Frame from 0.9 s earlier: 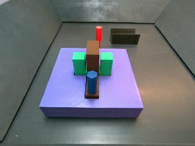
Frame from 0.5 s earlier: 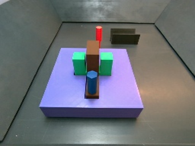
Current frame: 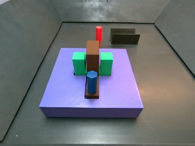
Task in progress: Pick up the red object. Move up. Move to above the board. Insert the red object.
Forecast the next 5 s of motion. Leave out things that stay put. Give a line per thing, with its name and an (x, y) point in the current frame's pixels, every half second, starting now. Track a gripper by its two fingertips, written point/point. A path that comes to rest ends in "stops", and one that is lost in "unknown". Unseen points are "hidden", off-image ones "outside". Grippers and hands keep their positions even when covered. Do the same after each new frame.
red peg: (99, 38) (99, 38) (99, 38) (99, 38) (99, 38) (99, 38) (99, 38) (97, 38) (95, 37) stops
gripper: (107, 1)/(85, 0) (107, 9)/(85, 8) (107, 14)/(85, 13) (111, 17)/(88, 17) (112, 23)/(90, 22) (111, 27)/(89, 26) (108, 31)/(87, 29) (106, 36)/(86, 34) (100, 36)/(91, 35) stops

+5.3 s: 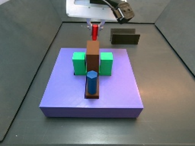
red peg: (94, 36) (95, 19) (94, 0) hidden hidden hidden (102, 7) (100, 21) (90, 31) (95, 34) (94, 38)
gripper: (99, 35)/(90, 34) (100, 20)/(90, 19) outside outside outside outside (110, 0)/outside (108, 23)/(95, 21) (97, 29)/(84, 28) (101, 32)/(88, 31) (101, 33)/(88, 33)

